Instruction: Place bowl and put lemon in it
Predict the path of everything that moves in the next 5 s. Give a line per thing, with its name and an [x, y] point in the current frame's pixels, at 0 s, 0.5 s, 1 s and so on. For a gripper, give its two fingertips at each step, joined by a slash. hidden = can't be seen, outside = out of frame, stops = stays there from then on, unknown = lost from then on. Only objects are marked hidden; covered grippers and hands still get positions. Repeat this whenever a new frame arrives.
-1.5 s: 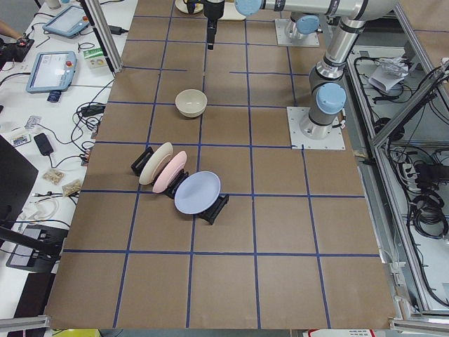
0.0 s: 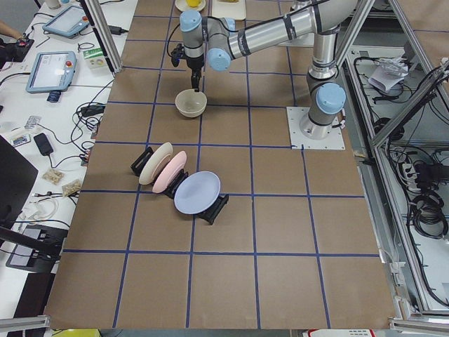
cream bowl: [191, 103] [191, 103] [191, 103] [191, 103] [193, 102] [194, 101] [197, 87] [200, 76] [203, 69] [204, 65] [204, 65]
right gripper: [196, 92]/[196, 88] [195, 102]/[195, 97] [194, 111]/[194, 106] [194, 118]/[194, 112] [193, 116]/[193, 111] [192, 114]/[192, 110] [196, 100]/[196, 97] [200, 88]/[200, 86] [204, 80]/[204, 77] [206, 75]/[205, 72] [206, 73]/[205, 70]

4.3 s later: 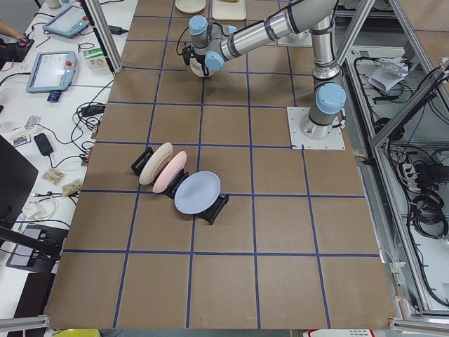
yellow lemon: hidden hidden hidden hidden hidden [201, 53] [201, 55] [202, 59] [204, 62] [205, 64] [205, 65]
right gripper: [206, 76]/[206, 73] [206, 74]/[205, 71] [206, 72]/[205, 68] [208, 69]/[207, 65] [211, 64]/[210, 60] [214, 59]/[214, 55] [215, 55]/[214, 51] [212, 53]/[212, 49] [209, 52]/[209, 48] stops

